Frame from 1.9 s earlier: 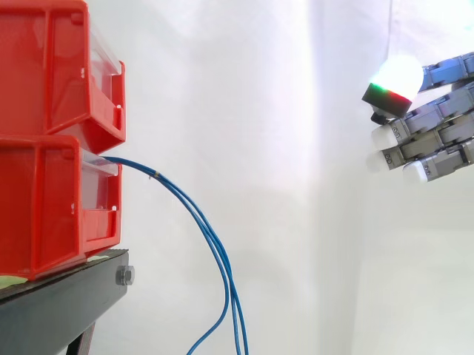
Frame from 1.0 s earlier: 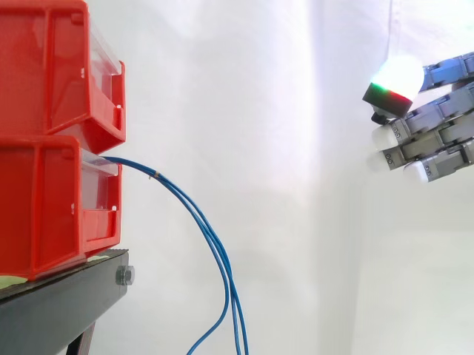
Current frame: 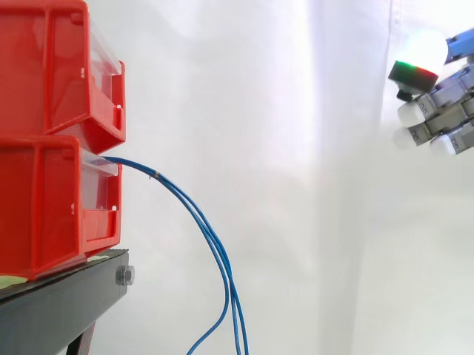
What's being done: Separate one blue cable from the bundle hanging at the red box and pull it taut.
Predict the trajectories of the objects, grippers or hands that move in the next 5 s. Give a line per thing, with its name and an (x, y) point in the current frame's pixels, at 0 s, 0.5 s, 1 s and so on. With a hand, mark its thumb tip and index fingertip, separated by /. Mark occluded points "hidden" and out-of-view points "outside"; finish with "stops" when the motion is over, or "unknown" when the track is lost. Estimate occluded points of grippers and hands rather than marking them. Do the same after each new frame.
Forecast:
five-fingered robot hand: (473, 0)/(407, 54) (473, 0)/(384, 26) (459, 0)/(368, 54) (447, 0)/(362, 68) (403, 37)/(330, 113) (359, 91)/(288, 167) (338, 120)/(253, 180) (298, 180)/(216, 237) (276, 178)/(190, 258) (267, 183)/(179, 260) (259, 189)/(168, 262)

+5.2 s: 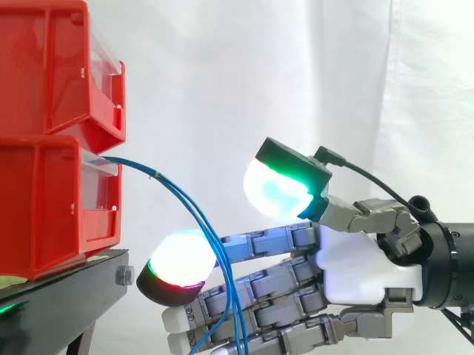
blue cable with yellow marker: (210, 234) (212, 233) (217, 230) (229, 225) (246, 219) (251, 216) (255, 214) (258, 213) (260, 211) (262, 209) (264, 208)
plain blue cable: (213, 232) (215, 232) (218, 230) (232, 225) (251, 219) (257, 217) (260, 214) (262, 213) (265, 211) (267, 209) (268, 208)
plain blue cable: (208, 238) (211, 237) (215, 234) (228, 228) (244, 221) (249, 219) (253, 218) (254, 216) (256, 214) (258, 212) (259, 210)
five-fingered robot hand: (256, 191)/(164, 263) (248, 199)/(162, 259) (246, 184)/(159, 247) (252, 177)/(172, 236) (258, 173)/(194, 227) (251, 165)/(201, 221) (245, 162)/(205, 216) (242, 165)/(208, 211) (238, 159)/(208, 206) (235, 154)/(209, 202) (234, 153)/(212, 201)

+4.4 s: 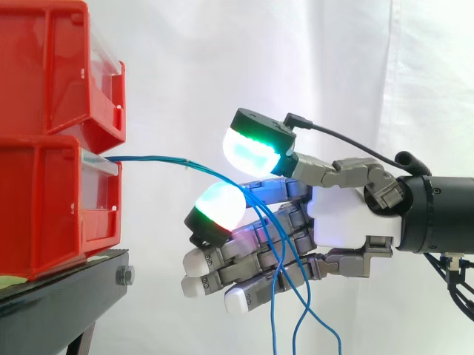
plain blue cable: (267, 209) (268, 208) (270, 206) (270, 210) (270, 210) (272, 208) (274, 205) (277, 203) (276, 204) (270, 212) (262, 213)
plain blue cable: (258, 212) (259, 211) (260, 209) (260, 214) (262, 213) (248, 216) (222, 221) (203, 226) stops
five-fingered robot hand: (236, 154)/(209, 202) (234, 153)/(211, 202) (233, 152)/(213, 201) (232, 173)/(212, 205) (233, 158)/(210, 203) (233, 149)/(210, 201) (232, 146)/(211, 199) (228, 146)/(213, 197) (227, 163)/(212, 198) (233, 167)/(210, 202) (231, 158)/(209, 202)

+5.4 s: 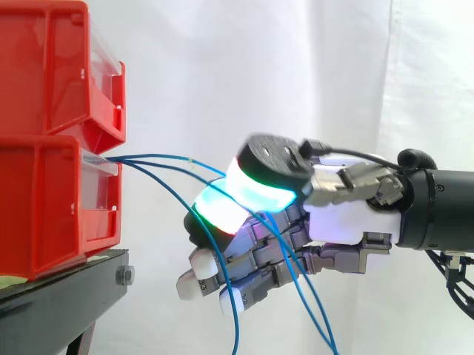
blue cable with yellow marker: (264, 210) (261, 209) (258, 211) (256, 212) (252, 211) (251, 212) (246, 214) (239, 217) (237, 219) (251, 214) (273, 207)
plain blue cable: (258, 217) (247, 223) (241, 226) (235, 229) (227, 231) (229, 230) (227, 229) (221, 231) (221, 231) (234, 223) (264, 218)
five-fingered robot hand: (238, 186)/(209, 202) (241, 146)/(210, 202) (241, 174)/(204, 204) (241, 202)/(199, 206) (240, 223)/(198, 208) (238, 191)/(198, 207) (232, 152)/(194, 211) (228, 146)/(189, 217) (228, 150)/(186, 220) (233, 138)/(187, 203) (262, 148)/(213, 209)

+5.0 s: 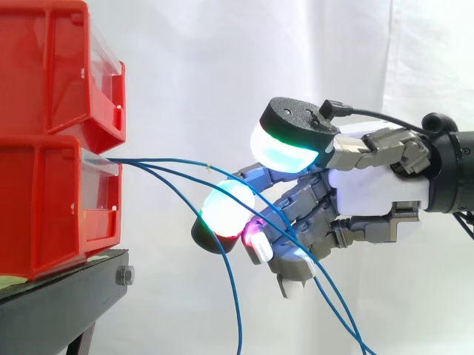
blue cable with yellow marker: (273, 207) (283, 203) (285, 196) (278, 189) (280, 181) (283, 176) (283, 175) (282, 172) (286, 164) (293, 153) (291, 156)
plain blue cable: (264, 218) (282, 201) (275, 198) (270, 205) (266, 213) (269, 218) (269, 220) (254, 222) (251, 224) (259, 220) (250, 221)
five-fingered robot hand: (262, 148)/(213, 209) (259, 129)/(210, 192) (258, 121)/(208, 180) (252, 134)/(204, 175) (252, 138)/(212, 166) (253, 138)/(220, 158) (255, 137)/(224, 158) (257, 134)/(230, 159) (257, 123)/(235, 151) (259, 105)/(240, 135) (260, 111)/(242, 141)

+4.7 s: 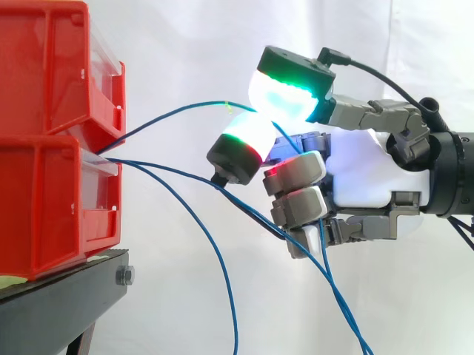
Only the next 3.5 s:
blue cable with yellow marker: (296, 149) (288, 160) (279, 171) (272, 169) stops
plain blue cable: (263, 218) (241, 223) (218, 228) (210, 232) stops
five-fingered robot hand: (260, 98)/(242, 129) (259, 120)/(241, 150) (259, 141)/(240, 171) (258, 146)/(240, 176) stops

